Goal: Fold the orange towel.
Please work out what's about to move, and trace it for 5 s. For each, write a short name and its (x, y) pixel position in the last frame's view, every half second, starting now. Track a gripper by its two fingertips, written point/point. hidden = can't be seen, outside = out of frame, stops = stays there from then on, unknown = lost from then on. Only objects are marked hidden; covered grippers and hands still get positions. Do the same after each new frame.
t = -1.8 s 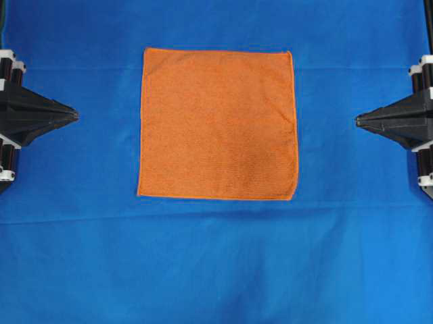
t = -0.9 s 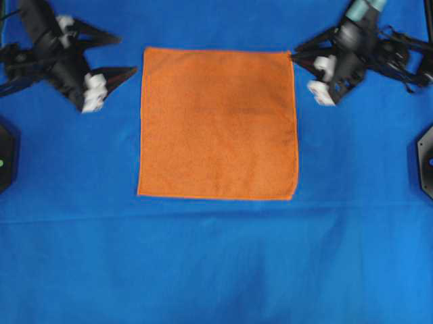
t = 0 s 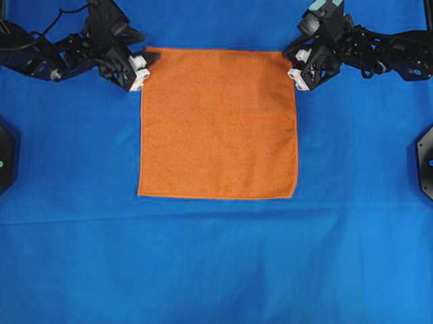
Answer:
orange towel: (219, 124) (219, 124) (218, 135) (218, 148) (217, 158) (217, 162) (217, 163) (217, 165) (217, 165) (217, 162) (216, 160)
robot's left gripper: (146, 37)/(161, 57) (154, 49)/(155, 52) (155, 47)/(157, 49) (150, 100)/(151, 103) (140, 175)/(140, 178) (147, 178)/(147, 181) (149, 162)/(148, 195) (149, 134)/(151, 167) (149, 119)/(153, 150) (147, 118)/(151, 141) (150, 128)/(151, 130)
robot's right gripper: (282, 59)/(297, 42) (283, 59)/(290, 50) (286, 51)/(293, 42) (282, 97)/(287, 86) (290, 161)/(293, 150) (290, 167)/(293, 156) (283, 184)/(292, 148) (288, 148)/(300, 116) (284, 142)/(299, 112) (286, 138)/(296, 117) (288, 135)/(293, 124)

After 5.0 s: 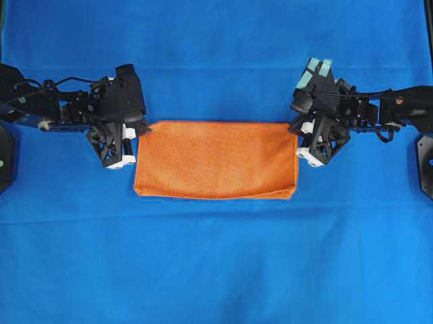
orange towel: (216, 160) (220, 147) (219, 125) (230, 131) (251, 114) (267, 123) (269, 127) (268, 131) (260, 130) (255, 132) (249, 142)
robot's left gripper: (150, 128)/(151, 131) (144, 124)/(144, 127) (135, 119)/(136, 123) (164, 163)/(164, 167) (236, 195)/(236, 198) (282, 202)/(281, 206) (312, 209)/(311, 213) (244, 203)/(244, 206) (240, 200)/(238, 209) (234, 181)/(227, 225) (191, 147)/(187, 193)
robot's right gripper: (288, 135)/(293, 124) (296, 120)/(301, 107) (303, 119)/(307, 105) (297, 78)/(303, 65) (264, 34)/(271, 21) (265, 28)/(273, 15) (286, 36)/(294, 24) (244, 46)/(250, 34) (237, 51)/(245, 35) (233, 61)/(250, 25) (264, 81)/(280, 41)

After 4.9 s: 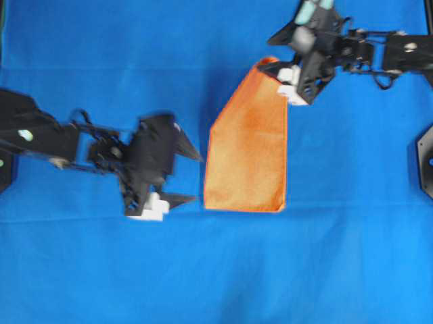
orange towel: (249, 143) (247, 138) (246, 134) (246, 134) (246, 133) (246, 132) (245, 131) (244, 129) (242, 127) (240, 131) (239, 146)
robot's left gripper: (201, 156)/(195, 201) (140, 116)/(141, 161) (136, 111)/(136, 157) (182, 66)/(191, 109) (212, 42)/(225, 79) (217, 48)/(228, 75) (223, 61)/(224, 64) (221, 42)/(222, 45) (220, 37)/(222, 41) (209, 86)/(210, 90) (204, 148)/(203, 152)
robot's right gripper: (255, 76)/(272, 37) (305, 107)/(319, 66) (309, 110)/(322, 69) (293, 83)/(311, 45) (274, 80)/(291, 48) (270, 78)/(286, 52) (272, 70)/(278, 60) (274, 56)/(280, 46) (276, 47)/(283, 37) (274, 88)/(279, 75) (273, 146)/(276, 134)

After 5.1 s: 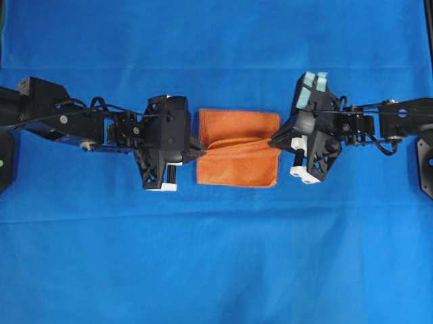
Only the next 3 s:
robot's left gripper: (204, 150)/(204, 154) (206, 153)/(206, 157) (203, 146)/(201, 180) (166, 136)/(162, 171) (85, 112)/(81, 151) (58, 118)/(54, 155) (58, 118)/(54, 155)
robot's right gripper: (273, 149)/(276, 136) (270, 156)/(273, 143) (263, 185)/(268, 150) (289, 175)/(292, 134) (351, 148)/(354, 103) (368, 154)/(370, 111) (366, 152)/(368, 110)

